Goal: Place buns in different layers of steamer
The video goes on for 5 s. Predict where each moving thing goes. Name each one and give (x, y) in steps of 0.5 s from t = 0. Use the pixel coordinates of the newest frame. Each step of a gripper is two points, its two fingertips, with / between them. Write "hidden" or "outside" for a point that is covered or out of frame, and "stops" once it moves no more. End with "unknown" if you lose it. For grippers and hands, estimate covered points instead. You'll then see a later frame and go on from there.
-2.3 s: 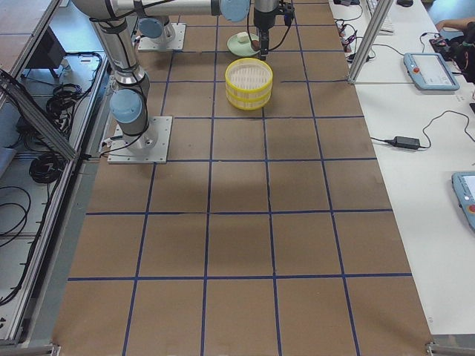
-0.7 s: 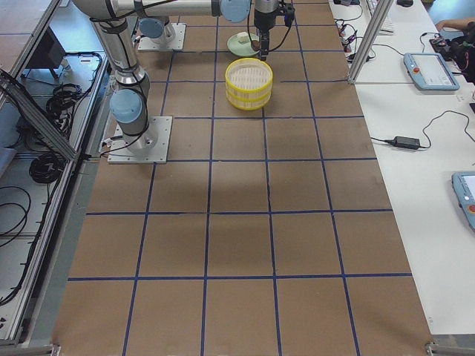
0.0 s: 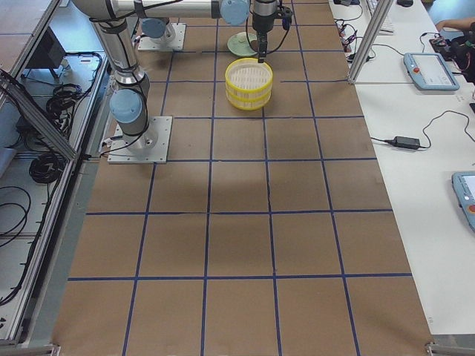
yellow upper steamer layer: (249, 78) (249, 78) (249, 78) (249, 78) (249, 78) (249, 78) (249, 78) (249, 76) (250, 78) (250, 90) (251, 101)
white bun: (242, 38) (242, 38) (242, 38) hidden hidden hidden hidden hidden (247, 1) hidden hidden
robot's left gripper: (242, 10)/(240, 20) (244, 18)/(243, 28) (245, 26)/(244, 35) (243, 28)/(242, 36) (243, 32)/(243, 34) (249, 19)/(249, 20) outside outside outside (254, 16)/(254, 17) (262, 54)/(262, 55)
robot's right gripper: (260, 47)/(261, 62) (260, 49)/(261, 65) (257, 52)/(259, 67) (254, 63)/(256, 77) (250, 71)/(252, 85) (251, 77)/(253, 91) (251, 86)/(252, 96) (251, 92)/(251, 93) (252, 90)/(252, 91) (255, 104)/(255, 106) (253, 120)/(254, 122)

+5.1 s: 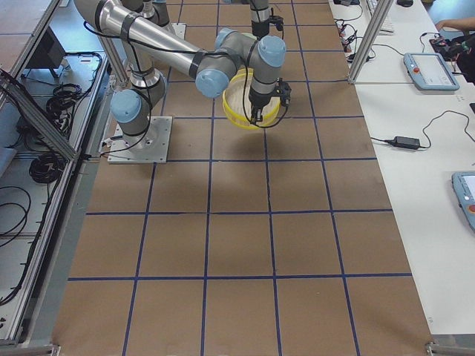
yellow upper steamer layer: (251, 103) (250, 101) (248, 98) (251, 88) (255, 72) (253, 73) (250, 77) stops
robot's left gripper: (262, 60)/(262, 60) (259, 71)/(261, 75) (260, 57)/(261, 67) (263, 30)/(262, 40) (254, 30)/(253, 40) (253, 34)/(253, 45) (256, 33)/(255, 43) (257, 34)/(256, 45) (257, 37)/(256, 45) (258, 38)/(258, 40) (261, 29)/(261, 30)
robot's right gripper: (253, 121)/(253, 123) (253, 121)/(253, 123) (253, 119)/(253, 121) (251, 105)/(252, 107) (258, 85)/(258, 86) (254, 87)/(254, 88) stops

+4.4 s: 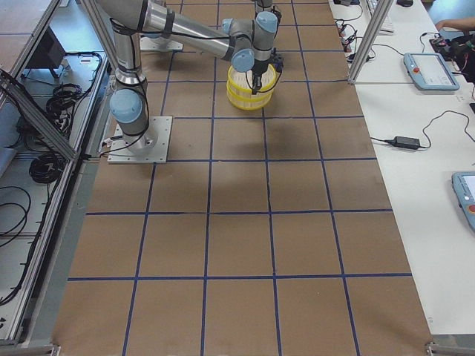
robot's left gripper: (257, 38)/(257, 43) (261, 30)/(261, 32) (262, 25)/(262, 26) (262, 27)/(262, 28) (262, 27)/(262, 28) (261, 28)/(262, 29) (261, 28)/(261, 29) (262, 28)/(262, 29) (261, 31)/(261, 32) (256, 42)/(256, 43) (254, 48)/(256, 53)
robot's right gripper: (254, 92)/(254, 93) (252, 91)/(253, 92) (251, 92)/(251, 93) (251, 92)/(252, 93) (253, 91)/(254, 93) (252, 93)/(252, 94) (252, 87)/(253, 96) (256, 82)/(258, 94) (264, 69)/(265, 83) (266, 56)/(266, 71) (266, 55)/(266, 70)

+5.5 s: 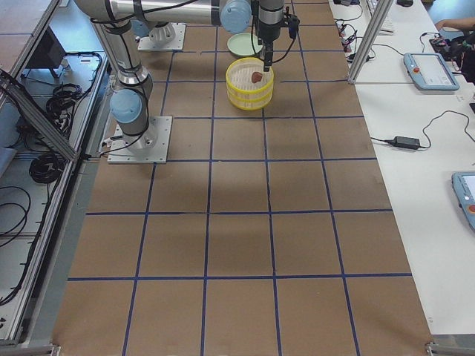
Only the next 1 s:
robot's left gripper: (258, 35)/(261, 44) (263, 3)/(264, 11) outside

